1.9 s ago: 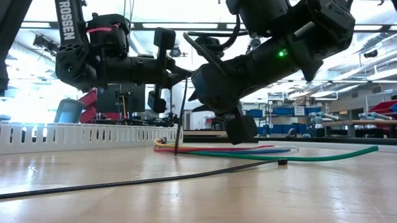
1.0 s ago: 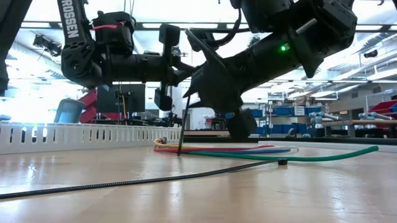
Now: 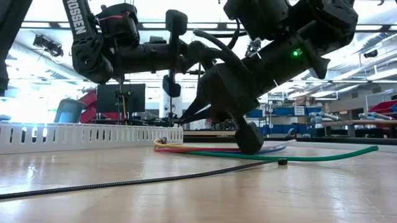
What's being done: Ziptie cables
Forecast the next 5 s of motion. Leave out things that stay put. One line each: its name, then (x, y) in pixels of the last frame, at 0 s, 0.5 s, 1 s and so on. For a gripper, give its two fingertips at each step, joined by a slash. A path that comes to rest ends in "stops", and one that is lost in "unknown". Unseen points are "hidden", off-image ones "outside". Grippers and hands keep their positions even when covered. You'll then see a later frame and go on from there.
black zip tie: (198, 91) (197, 85) (200, 80) (200, 82) (198, 86) (199, 87) (204, 90) (208, 93) stops
robot's left gripper: (206, 54)/(206, 53) (207, 53)/(207, 53) (209, 50)/(209, 50) (207, 72)/(207, 72) (207, 69)/(207, 69) (199, 68)/(199, 68) (214, 74)/(214, 74) stops
robot's right gripper: (184, 127)/(184, 127) (198, 97)/(198, 97) (199, 76)/(199, 76) (198, 91)/(198, 91) (196, 87)/(196, 87) (202, 80)/(202, 80) (202, 81)/(202, 81) (210, 81)/(210, 81) stops

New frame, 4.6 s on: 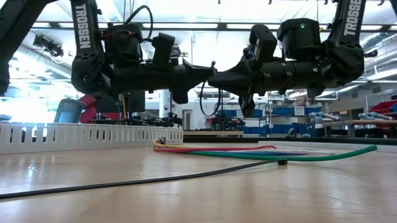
black zip tie: (210, 90) (210, 90) (210, 90) (210, 90) (210, 90) (210, 89) (211, 89) (211, 89) (212, 92) (213, 96) (217, 102)
robot's left gripper: (217, 71)/(217, 71) (216, 71)/(216, 71) (216, 70)/(216, 71) (217, 71)/(217, 71) (216, 70)/(216, 70) (216, 70)/(216, 70) (217, 74)/(217, 74) (217, 71)/(217, 71) (218, 75)/(218, 75) (219, 79)/(219, 80) (219, 91)/(219, 91)
robot's right gripper: (210, 81)/(210, 81) (210, 81)/(210, 81) (210, 79)/(210, 79) (210, 79)/(210, 79) (210, 80)/(210, 80) (210, 80)/(210, 80) (211, 70)/(211, 70) (212, 79)/(212, 79) (211, 77)/(211, 77) (212, 79)/(212, 79) (219, 79)/(219, 79)

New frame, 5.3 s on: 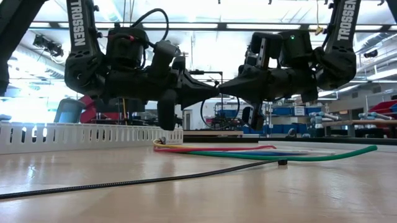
black zip tie: (220, 107) (216, 109) (198, 106) (196, 107) (198, 109) (199, 110) (201, 127) (206, 141) (210, 146) stops
white slotted cable duct: (88, 137) (88, 137) (88, 137) (88, 137) (88, 137) (88, 137) (88, 137) (80, 136) (76, 135) stops
robot's left gripper: (219, 92)/(219, 92) (225, 92)/(225, 92) (210, 86)/(210, 86) (194, 99)/(194, 99) (192, 99)/(192, 99) (208, 96)/(208, 96) (209, 131)/(209, 131) (212, 140)/(214, 140) (231, 82)/(232, 78) (193, 71)/(193, 68) (185, 61)/(186, 56)
robot's right gripper: (220, 88)/(220, 88) (217, 90)/(217, 90) (216, 88)/(216, 93) (225, 102)/(223, 108) (255, 91)/(252, 97) (233, 96)/(233, 98) (233, 99)/(234, 101) (234, 102)/(235, 104) (235, 104)/(236, 106) (258, 94)/(258, 97) (284, 77)/(284, 77)

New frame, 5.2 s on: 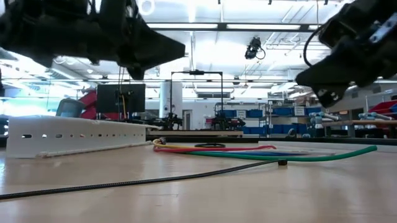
black zip tie: (144, 181) (144, 181) (144, 181) (144, 181) (144, 181) (146, 181) (149, 181) (151, 180) (156, 172) (149, 156) (128, 148)
robot's left gripper: (185, 53)/(185, 47) (194, 64)/(198, 60) (246, 91)/(254, 85) (257, 102)/(267, 98) (260, 130)/(269, 125) (271, 157)/(281, 157) (281, 159)/(292, 163) (281, 145)/(293, 148) (275, 164)/(285, 166) (278, 138)/(279, 138) (252, 114)/(252, 114)
robot's right gripper: (299, 78)/(299, 78) (336, 77)/(336, 77) (384, 107)/(384, 107) outside outside outside outside outside outside outside (393, 124)/(393, 124)

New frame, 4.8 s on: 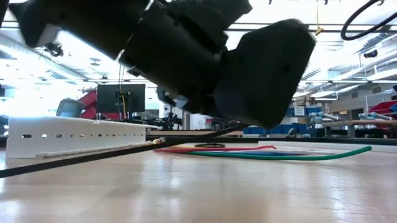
black zip tie: (131, 151) (123, 143) (115, 136) (113, 130) (138, 127) (150, 122) (166, 113) (171, 111) (174, 112) (193, 115) (206, 120)
robot's left gripper: (262, 117)/(262, 117) (215, 90)/(215, 90) (190, 70)/(190, 70) (202, 76)/(202, 76) (216, 69)/(216, 69) (221, 65)/(221, 65) (228, 55)/(228, 55) (230, 56)/(230, 56) (231, 56)/(231, 56) (231, 59)/(231, 59) (233, 71)/(236, 67)
robot's right gripper: outside (381, 124)/(381, 124) (301, 113)/(301, 113) (257, 100)/(257, 100) (258, 105)/(258, 105) (258, 73)/(258, 74) (247, 53)/(245, 59) (237, 49)/(235, 54) (234, 50)/(233, 55) (234, 52)/(234, 52) (235, 51)/(235, 51)

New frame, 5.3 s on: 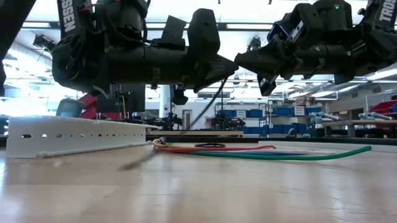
black zip tie: (193, 123) (185, 116) (173, 108) (175, 126) (173, 130) (182, 128) (195, 125) (195, 116) (203, 112) stops
robot's left gripper: (235, 70)/(238, 65) (246, 71)/(250, 66) (239, 75)/(243, 71) (242, 74)/(246, 69) (247, 83)/(249, 78) (248, 83)/(249, 82) (234, 76)/(234, 76) (220, 66)/(220, 66) (227, 61)/(227, 61) stops
robot's right gripper: (236, 59)/(236, 59) (238, 61)/(238, 61) (238, 66)/(238, 66) (242, 65)/(242, 65) (245, 75)/(245, 75) (246, 78)/(246, 78) (248, 90)/(248, 90) (253, 94)/(253, 94) (232, 72)/(230, 76) (230, 75)/(229, 79) (230, 76)/(229, 80)

